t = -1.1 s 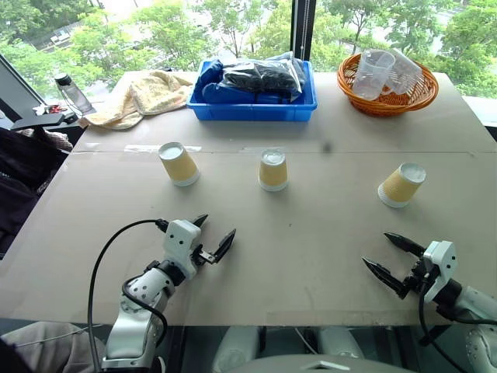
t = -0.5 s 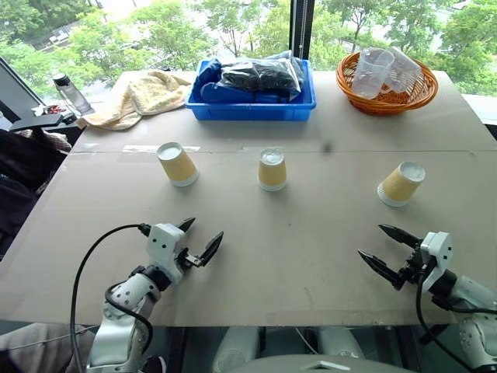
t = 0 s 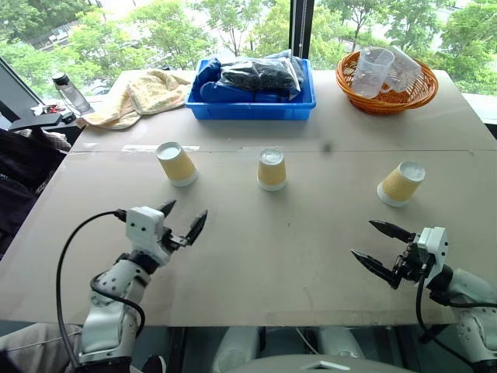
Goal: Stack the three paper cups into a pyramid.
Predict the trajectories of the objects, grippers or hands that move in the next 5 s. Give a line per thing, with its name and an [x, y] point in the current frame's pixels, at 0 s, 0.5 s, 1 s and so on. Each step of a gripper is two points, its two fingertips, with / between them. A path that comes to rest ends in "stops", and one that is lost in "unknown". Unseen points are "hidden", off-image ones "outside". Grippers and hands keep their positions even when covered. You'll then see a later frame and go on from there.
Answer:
yellow paper cup: [179, 164] [179, 163] [182, 158] [199, 166] [257, 214] [275, 232] [273, 235] [268, 235] stops
yellow paper cup: [272, 169] [272, 169] [271, 169] [269, 166] [272, 166] [268, 166] [265, 166] [259, 166] [260, 164] [276, 173] [317, 231]
yellow paper cup: [401, 185] [401, 185] [400, 184] [398, 180] [401, 181] [395, 179] [393, 177] [388, 173] [388, 173] [386, 173] [383, 172]
left gripper: [175, 200]/[207, 210] [137, 163]/[173, 166] [165, 146]/[196, 152] [189, 152]/[213, 158] [253, 193]/[274, 217] [273, 213]/[290, 249] [195, 184]/[216, 216] [143, 184]/[169, 209] [144, 183]/[169, 209] [168, 179]/[187, 210] [216, 182]/[221, 222]
right gripper: [369, 221]/[350, 249] [350, 189]/[335, 226] [350, 189]/[334, 226] [353, 195]/[336, 230] [363, 205]/[346, 243] [364, 204]/[346, 240] [320, 171]/[302, 200] [270, 139]/[250, 165] [260, 140]/[241, 162] [276, 152]/[261, 171] [313, 206]/[304, 233]

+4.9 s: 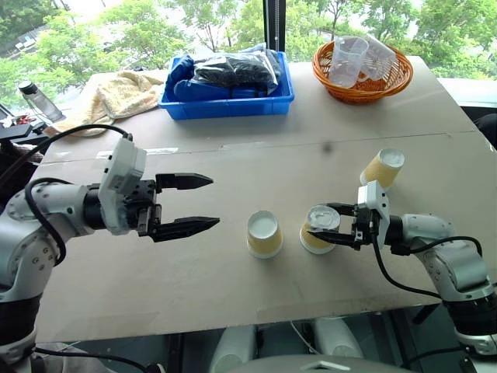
yellow paper cup: [320, 230] [306, 235] stops
yellow paper cup: [382, 172] [388, 173] [388, 173] [388, 173] [388, 173] [388, 173] [389, 173] [390, 173] [377, 169] [298, 208] [294, 209]
left gripper: [214, 181]/[220, 220] [228, 188]/[224, 231] [225, 190]/[224, 232] [243, 171]/[243, 214] [272, 142]/[276, 183] [275, 148]/[280, 189] [274, 150]/[280, 191] [274, 149]/[280, 190] [266, 148]/[273, 187] [232, 155]/[239, 192] [229, 166]/[231, 205]
right gripper: [317, 205]/[308, 232] [299, 211]/[292, 239] [304, 208]/[294, 249] [372, 211]/[354, 242] [433, 140]/[395, 152] [417, 144]/[383, 152] [408, 144]/[377, 152] [401, 153]/[376, 164] [391, 151]/[367, 162] [301, 181]/[284, 215] [296, 183]/[280, 216]

